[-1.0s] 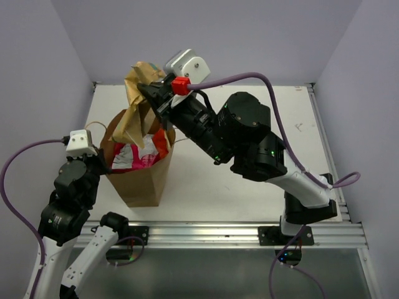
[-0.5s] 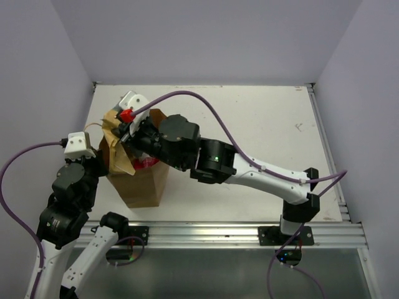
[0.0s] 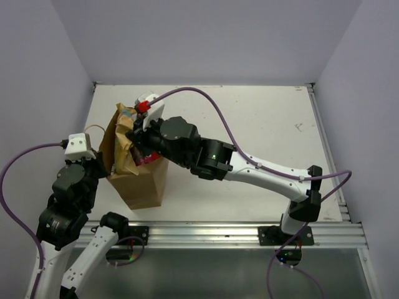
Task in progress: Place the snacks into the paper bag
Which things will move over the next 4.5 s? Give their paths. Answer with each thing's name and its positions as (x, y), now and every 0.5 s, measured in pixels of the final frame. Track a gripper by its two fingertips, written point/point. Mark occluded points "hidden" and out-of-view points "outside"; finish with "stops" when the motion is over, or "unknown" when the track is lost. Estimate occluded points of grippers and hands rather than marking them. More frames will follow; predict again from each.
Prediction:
tan snack pouch: (127, 141) (131, 143) (135, 146) (138, 148) (138, 148) (146, 146) (162, 141) (179, 137) (191, 138) (204, 139)
brown paper bag: (136, 159) (137, 158) (139, 159) (140, 160) (140, 160) (147, 158) (165, 152) (182, 148) (196, 148) (210, 148)
robot's left gripper: (101, 151)/(101, 151) (100, 152)/(100, 152) (100, 152)/(100, 152) (100, 152)/(100, 152) (103, 150)/(103, 150) (105, 149)/(105, 149) (129, 140)/(129, 140) (150, 137)/(150, 137) (172, 139)/(172, 139) (171, 111)/(191, 117)
robot's right gripper: (127, 132)/(128, 132) (135, 116)/(136, 116) (139, 144)/(146, 139) (149, 127)/(173, 110) (179, 144)/(202, 133) (174, 144)/(182, 141) (189, 136)/(189, 136) (219, 128)/(219, 128) (228, 128)/(236, 127) (221, 116)/(248, 109)

